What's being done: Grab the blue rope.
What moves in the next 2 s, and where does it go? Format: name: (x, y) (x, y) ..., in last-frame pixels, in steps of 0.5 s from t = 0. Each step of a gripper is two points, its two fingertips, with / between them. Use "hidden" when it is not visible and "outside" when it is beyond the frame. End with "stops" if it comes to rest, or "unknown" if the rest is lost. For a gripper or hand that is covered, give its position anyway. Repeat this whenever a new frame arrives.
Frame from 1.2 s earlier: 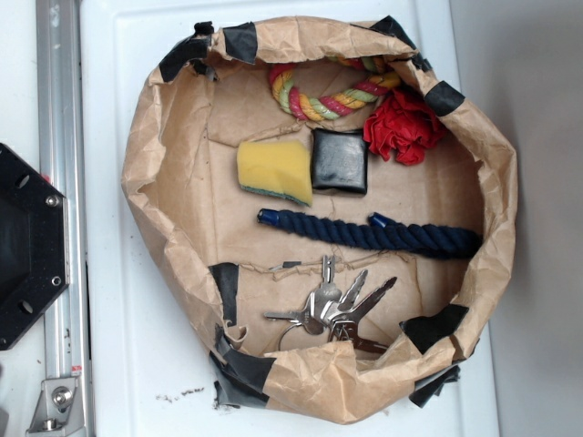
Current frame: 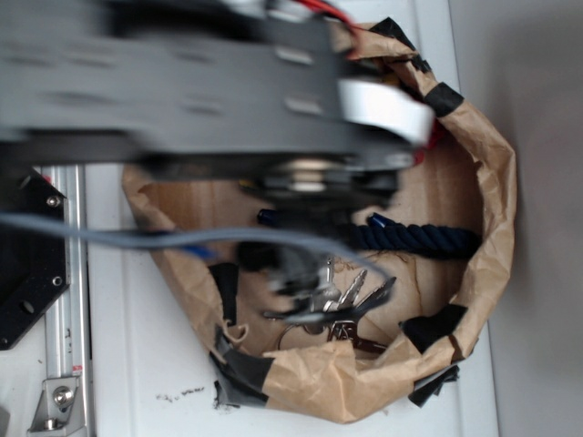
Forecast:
blue rope: (381, 234) (381, 234) hidden hidden (330, 202)
black robot gripper: (310, 244)/(319, 123) (411, 264)/(420, 162) (435, 265)/(442, 205) (418, 237)/(422, 206) (396, 209)/(401, 175)

